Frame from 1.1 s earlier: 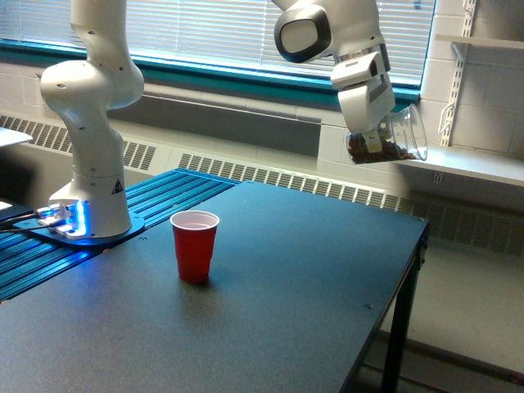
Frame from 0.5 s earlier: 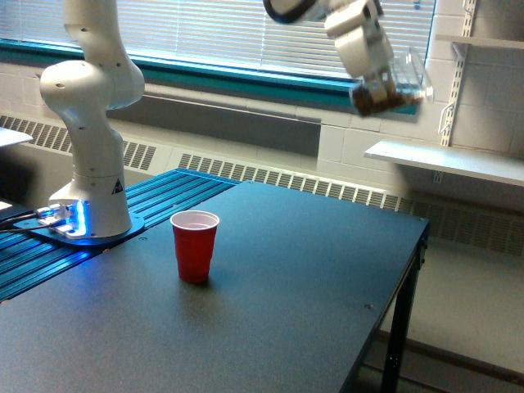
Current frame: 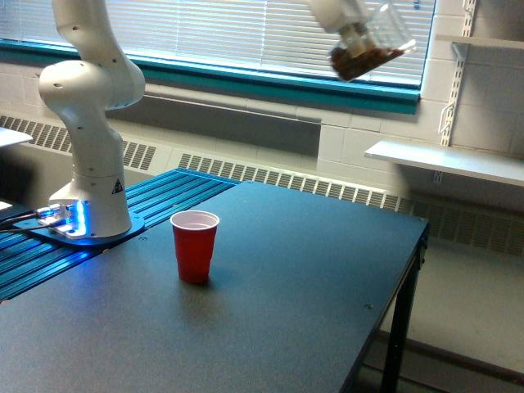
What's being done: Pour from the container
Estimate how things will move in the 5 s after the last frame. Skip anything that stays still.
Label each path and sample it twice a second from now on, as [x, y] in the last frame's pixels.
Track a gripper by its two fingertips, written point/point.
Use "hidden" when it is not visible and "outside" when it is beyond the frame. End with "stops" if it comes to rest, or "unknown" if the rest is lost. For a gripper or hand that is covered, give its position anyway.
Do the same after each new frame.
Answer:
clear plastic container: [373, 43] [305, 88] [254, 104] [216, 124] [197, 138] [185, 134] [174, 133] [170, 138] [166, 143] [162, 151] [159, 164]
pile of brown almonds: [362, 61] [292, 107] [241, 122] [202, 138] [183, 151] [172, 147] [162, 145] [159, 149] [155, 153] [154, 160] [155, 173]
gripper: [368, 57]/[369, 57] [307, 99]/[309, 99] [254, 117]/[257, 117] [213, 134]/[216, 134] [194, 149]/[197, 149] [182, 149]/[184, 148] [171, 142]/[174, 142] [162, 143]/[165, 143] [158, 148]/[161, 148] [158, 157]/[160, 157] [154, 169]/[156, 169]

